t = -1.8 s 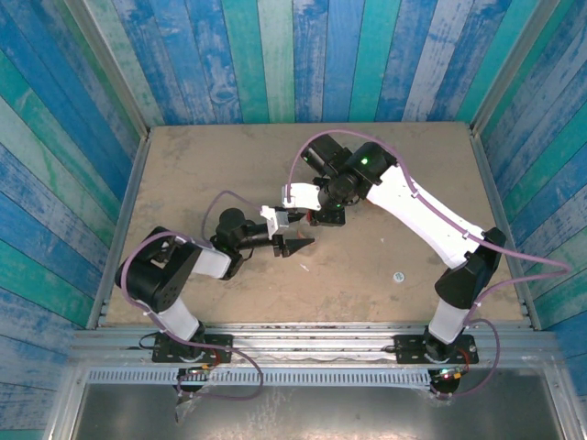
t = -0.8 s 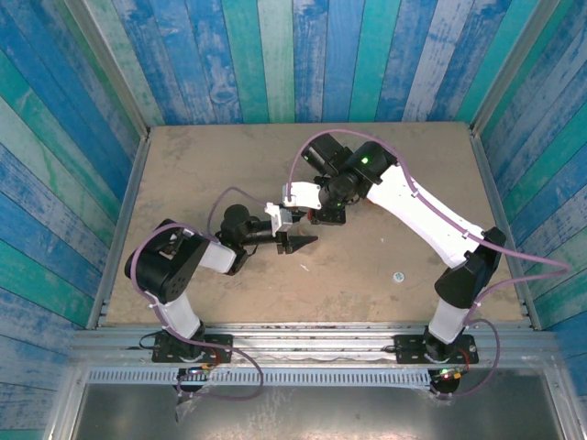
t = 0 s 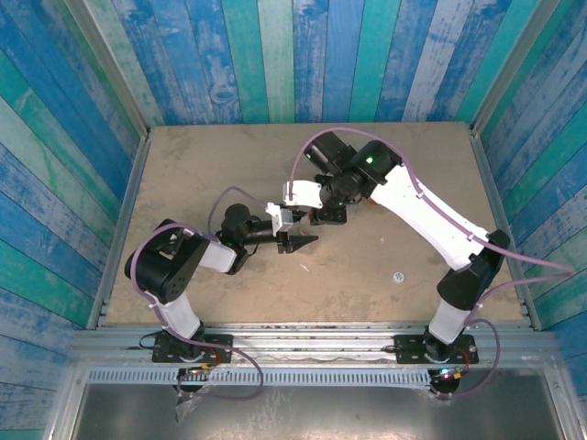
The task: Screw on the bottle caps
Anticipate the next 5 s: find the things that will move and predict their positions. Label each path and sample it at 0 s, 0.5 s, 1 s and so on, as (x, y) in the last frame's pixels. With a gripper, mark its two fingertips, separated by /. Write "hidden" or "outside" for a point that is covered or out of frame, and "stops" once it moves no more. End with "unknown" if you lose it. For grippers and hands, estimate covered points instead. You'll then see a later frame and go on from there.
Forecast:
robot's right gripper: (312, 224)/(312, 207) (315, 222)/(314, 209) (315, 221)/(314, 210) (314, 218)/(315, 207) (312, 213)/(318, 205) (312, 209)/(322, 206) (310, 210)/(319, 205) (309, 210)/(319, 203) (303, 213)/(322, 199) (321, 206)/(335, 186) (325, 215)/(326, 198)

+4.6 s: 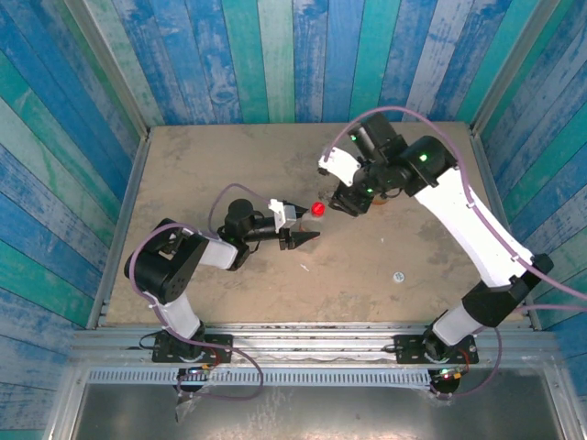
robot's right gripper: (330, 206)/(340, 186) (322, 215)/(323, 200) (319, 218)/(320, 204) (318, 217)/(319, 205) (318, 216)/(318, 206) (317, 216)/(318, 207) (315, 217)/(317, 207) (312, 208)/(320, 203) (312, 205)/(323, 201) (305, 213)/(329, 201) (329, 229)/(333, 205)

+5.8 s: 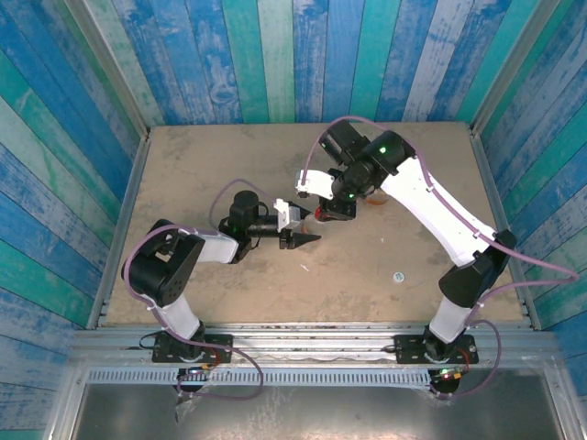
robot's right gripper: (321, 220)/(322, 205) (320, 218)/(321, 208) (318, 217)/(321, 207) (315, 214)/(324, 209) (306, 220)/(328, 206) (321, 228)/(325, 206) (320, 220)/(322, 208) (320, 217)/(322, 208) (316, 210)/(326, 207) (311, 211)/(332, 200) (325, 206)/(337, 186)

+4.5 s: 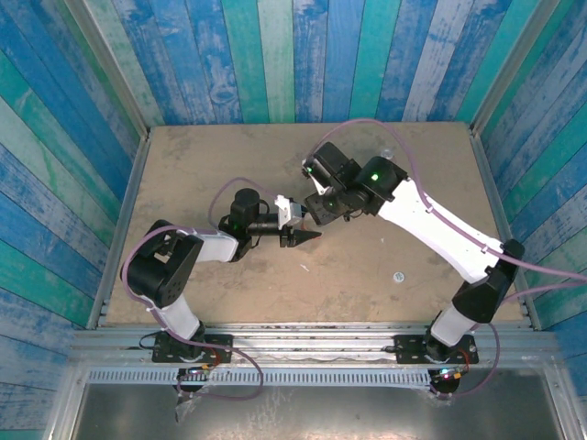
red bottle cap: (318, 210) (318, 207) (317, 205) (316, 203) (316, 204) (313, 202) (311, 194) (311, 197) (310, 201) (310, 201) (312, 195)
clear bottle with red label: (313, 223) (313, 222) (314, 222) (314, 222) (314, 223) (309, 223) (304, 215) (303, 216) (302, 220) (302, 220) (303, 215)
robot's right gripper: (311, 212)/(332, 200) (325, 205)/(338, 186) (312, 212)/(320, 195) (311, 212)/(316, 201) (311, 211)/(315, 202) (307, 206)/(310, 197) (306, 201)/(310, 192) (311, 208)/(318, 187) (309, 208)/(311, 192) (308, 209)/(310, 197) (308, 204)/(310, 195)

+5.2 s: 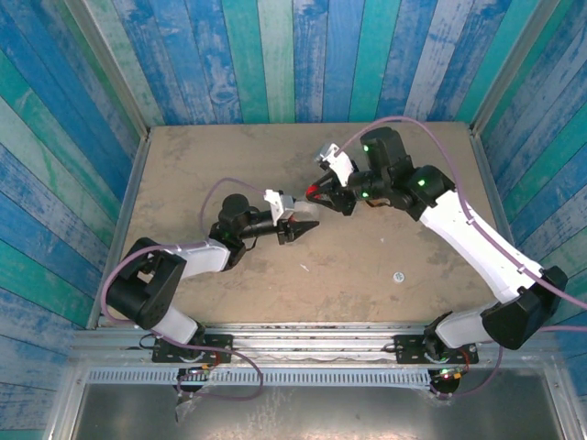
red bottle cap: (313, 192) (308, 191) (310, 198) (312, 206) (312, 208) (311, 199) (311, 197) (311, 196) (312, 197) (315, 198) (316, 192)
clear bottle with red label: (304, 212) (300, 206) (304, 215) (307, 223) (308, 225) (307, 217) (305, 214) (304, 211) (304, 211) stops
robot's left gripper: (313, 205)/(318, 221) (306, 196)/(315, 211) (315, 207)/(320, 224) (321, 218)/(322, 236) (322, 220)/(322, 238) (321, 215)/(322, 232) (301, 185)/(312, 197) (296, 186)/(307, 197) (324, 216)/(327, 231) (328, 226)/(328, 242) (321, 204)/(326, 219)
robot's right gripper: (308, 198)/(313, 190) (304, 190)/(314, 187) (305, 205)/(319, 184) (311, 216)/(314, 197) (310, 215)/(311, 202) (310, 209)/(312, 198) (300, 179)/(310, 175) (295, 184)/(312, 179) (308, 204)/(317, 186) (314, 220)/(317, 206) (312, 197)/(318, 189)

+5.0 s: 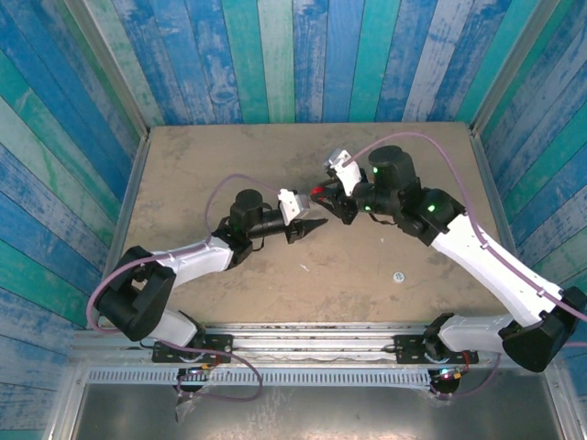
red bottle cap: (316, 192) (311, 190) (309, 192) (310, 200) (311, 209) (310, 207) (310, 197) (309, 189) (309, 201) stops
clear bottle with red label: (309, 211) (300, 207) (298, 209) (304, 217) (310, 226) (309, 223) (303, 214) (299, 206) (306, 217) (311, 227) (311, 224)
robot's left gripper: (321, 204)/(326, 219) (300, 195)/(311, 207) (299, 196)/(309, 209) (326, 220)/(325, 237) (327, 227)/(324, 244) (327, 227)/(324, 244) (314, 196)/(323, 209) (301, 194)/(311, 205) (322, 214)/(325, 230) (327, 227)/(324, 243) (322, 204)/(326, 219)
robot's right gripper: (312, 197)/(318, 189) (307, 188)/(317, 188) (295, 189)/(314, 181) (309, 213)/(315, 192) (305, 224)/(307, 206) (305, 219)/(306, 208) (305, 187)/(313, 181) (304, 184)/(314, 183) (302, 194)/(315, 176) (301, 216)/(304, 205) (301, 195)/(308, 187)

